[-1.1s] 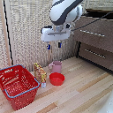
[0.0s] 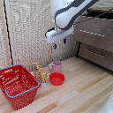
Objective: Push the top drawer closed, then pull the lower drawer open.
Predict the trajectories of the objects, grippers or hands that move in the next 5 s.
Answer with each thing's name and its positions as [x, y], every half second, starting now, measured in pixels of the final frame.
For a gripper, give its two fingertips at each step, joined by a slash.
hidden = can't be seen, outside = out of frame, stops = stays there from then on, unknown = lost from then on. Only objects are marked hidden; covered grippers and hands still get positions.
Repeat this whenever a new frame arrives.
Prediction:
brown fabric drawer with silver handle: [95, 32] [95, 32] [95, 32] [95, 32] [95, 32] [95, 32] [95, 32] [95, 32] [95, 32] [96, 31] [100, 28]
gripper: [65, 43]/[57, 47] [68, 42]/[61, 48] [72, 42]/[65, 49] [74, 40]/[69, 49] [77, 36]/[72, 46] [80, 32]/[76, 42] [86, 30]/[83, 41] [92, 30]/[90, 40] [92, 32]/[90, 39] [93, 31]/[93, 33] [101, 28]/[100, 30]

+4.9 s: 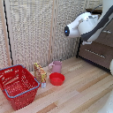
brown fabric drawer with silver handle: [100, 29] [103, 27] stops
gripper: [99, 29]/[99, 30] [105, 27]/[104, 28] [101, 26]/[99, 32] [95, 29]/[93, 39] [94, 39]/[91, 48] [95, 46]/[92, 55] [98, 48]/[95, 56] [99, 49]/[96, 57] [98, 52]/[96, 56] [97, 53]/[97, 54] [93, 54]/[92, 55]

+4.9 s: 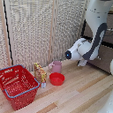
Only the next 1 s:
brown fabric drawer with silver handle: [96, 54] [94, 56] [93, 58]
gripper: [94, 54]/[93, 55] [90, 55]/[89, 56] [84, 58]/[83, 59]

